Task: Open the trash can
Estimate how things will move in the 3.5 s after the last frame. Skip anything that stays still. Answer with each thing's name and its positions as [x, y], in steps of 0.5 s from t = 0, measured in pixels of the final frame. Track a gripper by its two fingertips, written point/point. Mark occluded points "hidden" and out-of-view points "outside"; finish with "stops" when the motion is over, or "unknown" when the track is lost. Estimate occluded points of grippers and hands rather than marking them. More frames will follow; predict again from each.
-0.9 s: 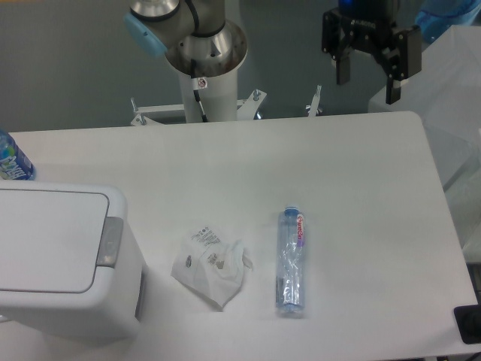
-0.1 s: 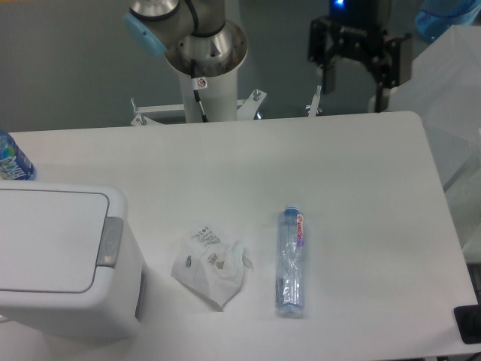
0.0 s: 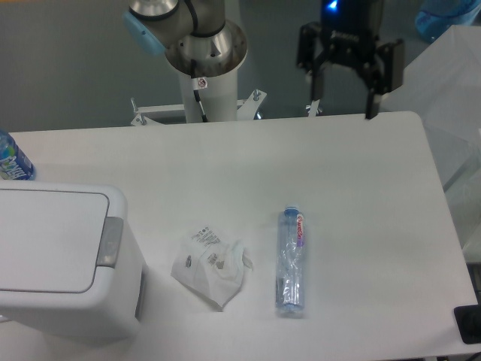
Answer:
white trash can lid: [47, 241] [47, 241] [47, 241] [47, 241] [47, 241] [47, 241] [29, 222] [11, 203]
gripper: [367, 115]/[316, 99] [307, 161]/[249, 143] [235, 221]/[171, 205] [192, 246]/[128, 233] [186, 254]/[124, 243] [183, 255]/[123, 244] [180, 261]/[121, 249] [181, 261]/[122, 249]

